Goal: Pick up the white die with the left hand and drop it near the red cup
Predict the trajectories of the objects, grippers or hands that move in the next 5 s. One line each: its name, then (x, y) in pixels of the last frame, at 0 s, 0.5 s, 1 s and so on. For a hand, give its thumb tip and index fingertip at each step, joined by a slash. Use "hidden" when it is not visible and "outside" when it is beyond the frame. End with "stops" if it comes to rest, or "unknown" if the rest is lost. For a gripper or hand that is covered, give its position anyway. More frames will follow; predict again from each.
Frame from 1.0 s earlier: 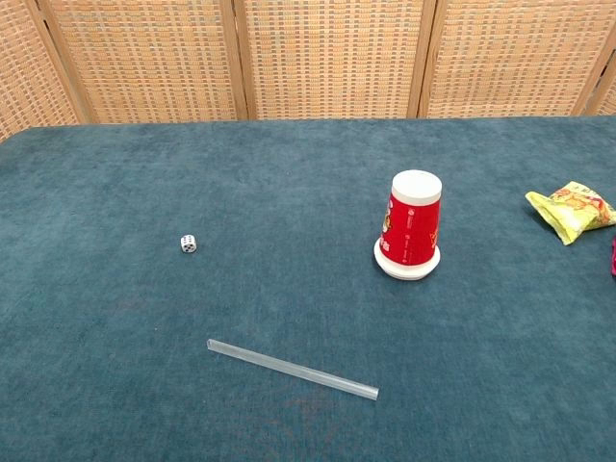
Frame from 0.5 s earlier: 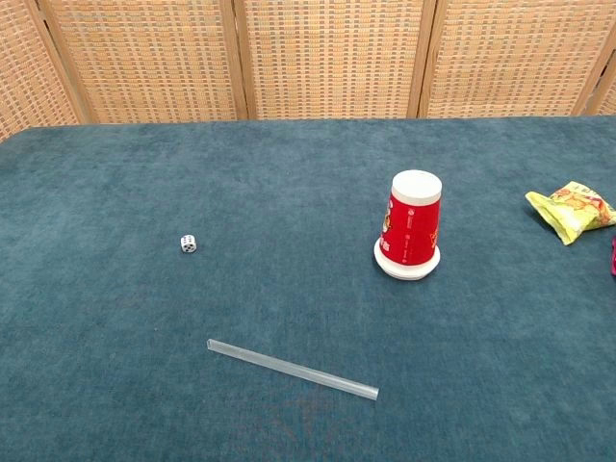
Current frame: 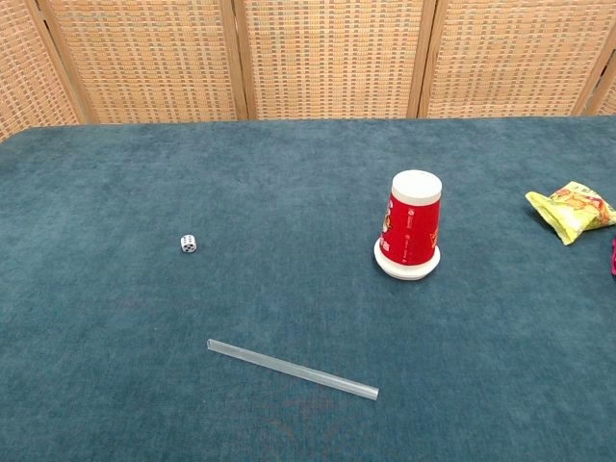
white die: (189, 244) (189, 244) (189, 244) (189, 244) (189, 244) (189, 244) (189, 244) (190, 243) (199, 219) (224, 188) (268, 208)
left robot hand: outside (0, 193)/(16, 144) (85, 226)/(99, 185) (152, 230)/(158, 207) (168, 245)/(174, 224) (178, 249)/(184, 229) (184, 250)/(190, 232) (186, 251)/(192, 236) (196, 225)/(202, 213) (218, 184)/(224, 168) (235, 179)/(249, 141)

